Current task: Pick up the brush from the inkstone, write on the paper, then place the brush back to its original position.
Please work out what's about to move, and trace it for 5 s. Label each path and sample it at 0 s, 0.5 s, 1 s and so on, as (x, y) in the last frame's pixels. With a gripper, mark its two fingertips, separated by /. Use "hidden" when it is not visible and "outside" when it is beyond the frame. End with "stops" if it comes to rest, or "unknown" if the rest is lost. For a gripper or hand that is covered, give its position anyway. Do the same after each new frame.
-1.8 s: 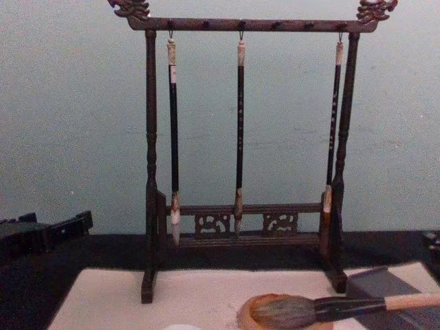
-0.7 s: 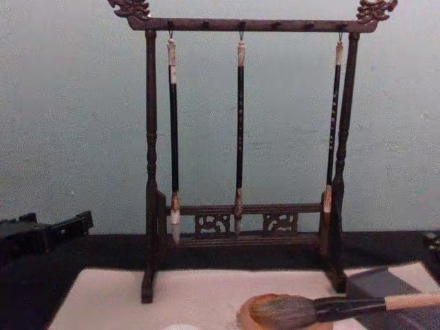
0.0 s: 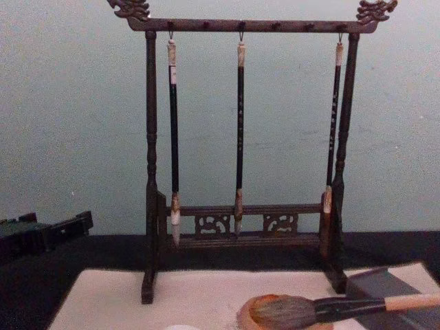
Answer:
right gripper: outside outside outside outside outside outside outside outside (439, 322)/(428, 294) (439, 320)/(426, 289) (439, 318)/(426, 280)

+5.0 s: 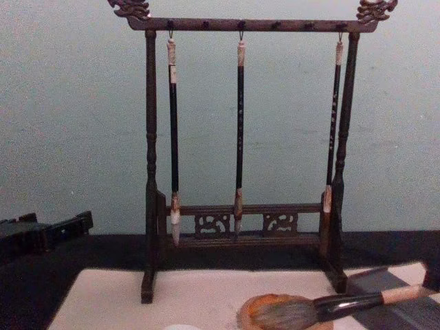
large calligraphy brush: (346, 305) (346, 305) (346, 305) (346, 305) (346, 304) (346, 300) (345, 291) (344, 282) (338, 259) (324, 214) (291, 219)
right gripper: (439, 318)/(426, 280) (439, 316)/(427, 272) (439, 315)/(423, 270) (439, 312)/(420, 269) (439, 304)/(424, 269) (434, 286)/(425, 263) (421, 260)/(418, 245) (408, 233)/(411, 226) (388, 198)/(393, 196) (355, 151)/(359, 148) (308, 155)/(314, 144)

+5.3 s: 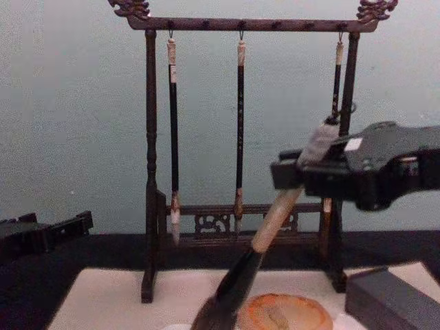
large calligraphy brush: (265, 241) (261, 267) (294, 272) (338, 272) (352, 246) (309, 239) (305, 279) (333, 289) (363, 288) (374, 285) (337, 262)
right gripper: (274, 177)/(282, 160) (261, 219)/(266, 196) (296, 224)/(301, 203) (340, 228)/(345, 207) (375, 184)/(378, 167) (328, 179)/(331, 159) (299, 250)/(301, 226) (324, 270)/(326, 248) (369, 258)/(371, 236) (405, 233)/(407, 214) (363, 212)/(365, 191)

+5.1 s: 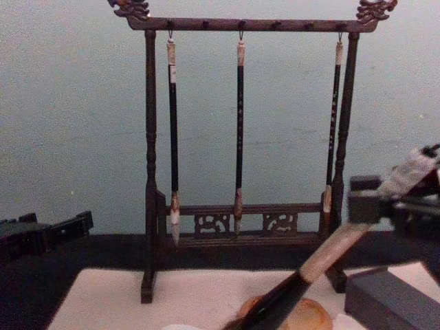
large calligraphy brush: (327, 256) (347, 272) (367, 289) (373, 294) (376, 297) (343, 237) (328, 216) (336, 222) (348, 228) (354, 237) (356, 255)
right gripper: (351, 208)/(353, 186) (354, 242)/(356, 220) (358, 277)/(358, 254) (382, 267)/(383, 245) (412, 246)/(413, 226) (402, 169)/(405, 156) (390, 145)/(394, 138) (394, 157)/(398, 150) (414, 161)/(417, 156) (427, 171)/(430, 167) (426, 192)/(430, 188)

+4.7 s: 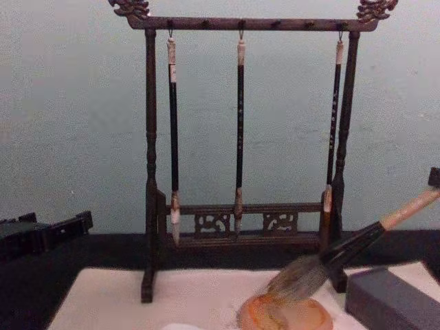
large calligraphy brush: (355, 243) (356, 263) (355, 274) (354, 276) (354, 277) (354, 278) (353, 279) (353, 278) (353, 282) (349, 293) (346, 303)
right gripper: (430, 178)/(432, 174) (424, 201)/(428, 197) (420, 214)/(423, 210) (420, 219)/(423, 215) (422, 225)/(425, 221) (425, 230)/(428, 226) (426, 234)/(429, 229) (433, 250)/(423, 230) (439, 275)/(430, 231) outside outside

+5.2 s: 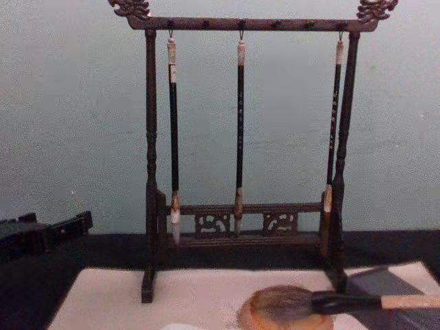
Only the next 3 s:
right gripper: outside outside outside outside (393, 290)/(402, 223) (377, 317)/(388, 244) (377, 316)/(388, 242)

